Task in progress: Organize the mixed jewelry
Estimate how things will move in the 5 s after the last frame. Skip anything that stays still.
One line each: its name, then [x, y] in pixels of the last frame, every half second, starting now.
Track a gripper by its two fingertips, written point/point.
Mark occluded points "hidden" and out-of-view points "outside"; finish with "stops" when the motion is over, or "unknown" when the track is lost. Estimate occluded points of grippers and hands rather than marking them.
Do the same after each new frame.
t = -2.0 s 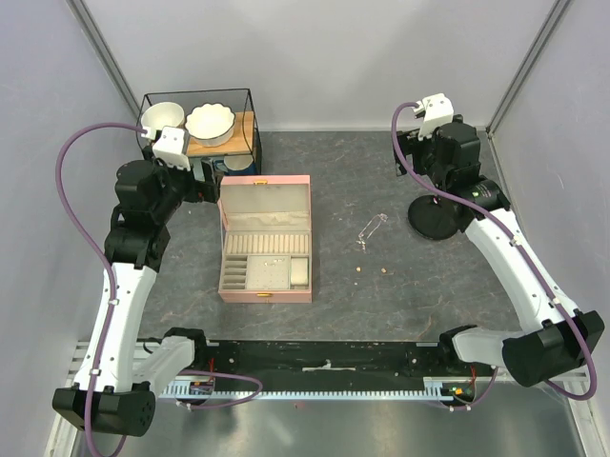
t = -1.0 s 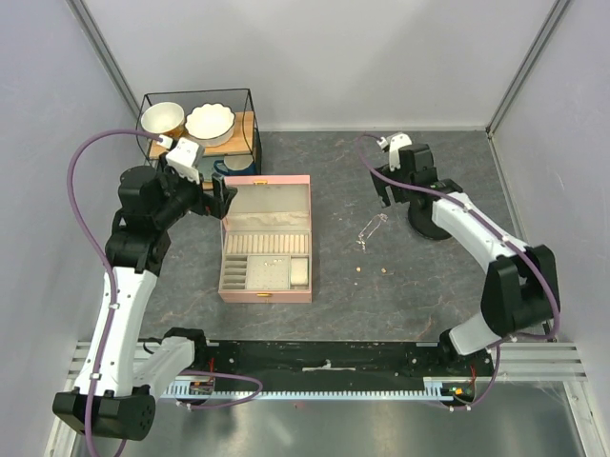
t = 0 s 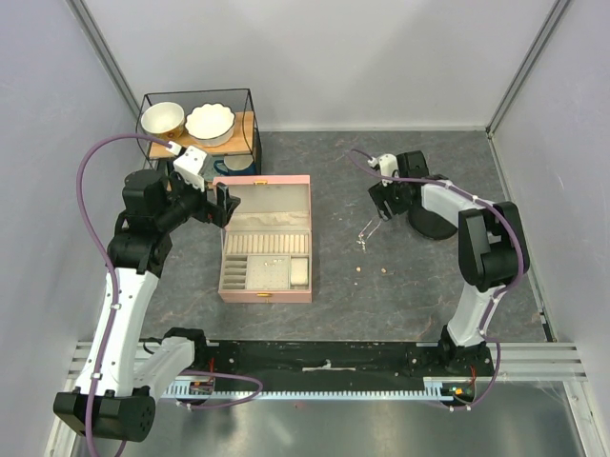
silver chain necklace: [371, 229] [371, 229] [371, 229] [371, 229] [365, 225] [357, 219] [351, 220] [346, 207] [332, 202] [354, 212] [352, 214]
robot's left gripper: [208, 182]/[238, 198] [208, 182]/[238, 198] [208, 184]/[238, 200] [209, 184]/[238, 200] [246, 204]/[267, 228] [277, 203]/[294, 229] [300, 185]/[316, 214] [318, 188]/[330, 218] [324, 186]/[335, 217] [328, 187]/[337, 218] [331, 187]/[340, 218]
robot's right gripper: [380, 216]/[398, 205] [378, 221]/[394, 210] [378, 218]/[389, 210] [379, 217]/[381, 215] [381, 205]/[381, 205] [364, 189]/[364, 189] [345, 191]/[345, 191] [340, 189]/[340, 189] stops

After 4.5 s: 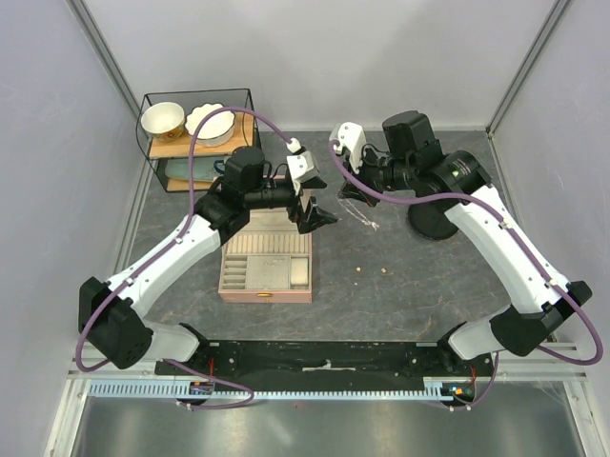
silver chain necklace: [358, 213] [352, 214] [346, 215] [341, 208] [353, 207] [349, 213] [342, 216] stops
robot's left gripper: [328, 187]/[337, 218] [331, 187]/[340, 218] [334, 189]/[341, 218] [335, 190]/[342, 215] [338, 201]/[340, 207] [338, 197]/[342, 216] [339, 198]/[343, 217] [339, 194]/[344, 212] [345, 194]/[349, 211] [347, 197]/[351, 212] [348, 204]/[349, 209]

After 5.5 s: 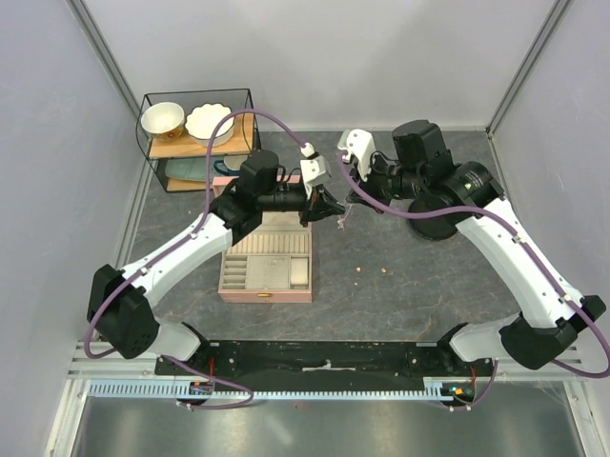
silver chain necklace: [344, 214] [337, 213] [327, 209] [317, 205] [296, 198] [278, 195] [273, 196] stops
robot's left gripper: [345, 210]/[345, 210] [337, 208]/[337, 208] [322, 208]/[322, 208] [310, 201]/[310, 201] [287, 196]/[287, 196] [268, 194]/[268, 194] stops
robot's right gripper: [348, 196]/[348, 196] [344, 196]/[344, 196] [339, 196]/[339, 196] [331, 195]/[331, 195] [308, 198]/[308, 198] [291, 190]/[291, 190] [287, 187]/[287, 187] stops

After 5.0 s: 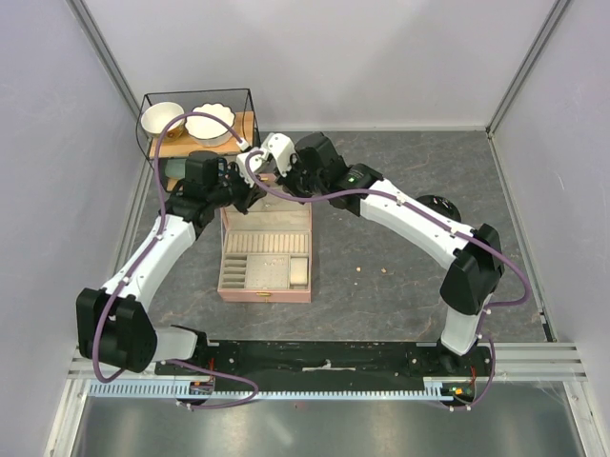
robot's left gripper: [264, 191]/[264, 191] [262, 188]/[262, 188] [264, 188]/[264, 188] [261, 188]/[261, 188] [251, 188]/[253, 189] [256, 197]/[260, 199] [271, 201]/[276, 207] [277, 194]/[282, 200] [281, 192]/[286, 197] [286, 193]/[290, 198] [289, 194]/[292, 198]

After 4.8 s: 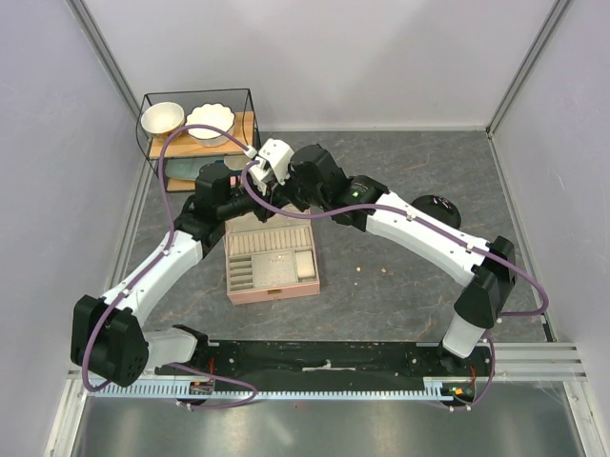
robot's left gripper: [289, 194]/[292, 198] [285, 194]/[291, 200] [283, 195]/[289, 202] [282, 194]/[288, 201] [283, 193]/[288, 199] [285, 194]/[290, 199] [287, 196]/[291, 201] [288, 197]/[291, 201] [290, 200]/[291, 200] [289, 200]/[289, 200] [274, 192]/[274, 192]

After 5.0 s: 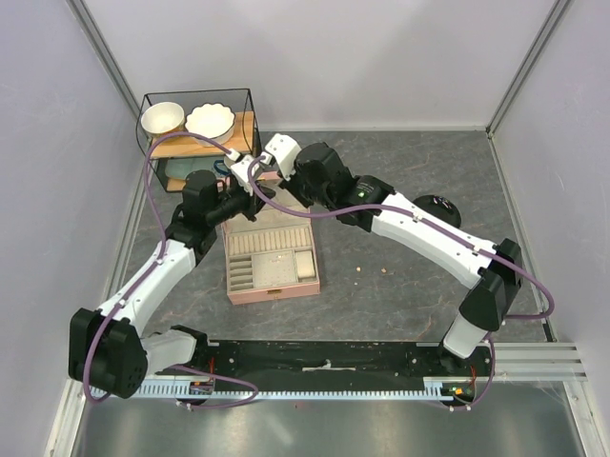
silver chain necklace: [281, 196] [271, 195] [269, 194] stops
robot's left gripper: [274, 191]/[274, 191] [262, 191]/[262, 191] [259, 189]/[259, 189] [258, 186]/[258, 186] [259, 187]/[259, 187] [259, 186]/[259, 186] [259, 187]/[259, 187] [259, 187]/[260, 188] [259, 187]/[261, 189] stops
robot's right gripper: [295, 182]/[295, 182] [287, 187]/[287, 187] [284, 183]/[284, 183] [284, 181]/[284, 181] [284, 180]/[284, 180] [284, 179]/[284, 179] [284, 178]/[284, 178] [285, 177]/[285, 177] [285, 177]/[285, 177] [281, 178]/[284, 175] [280, 180]/[285, 176]

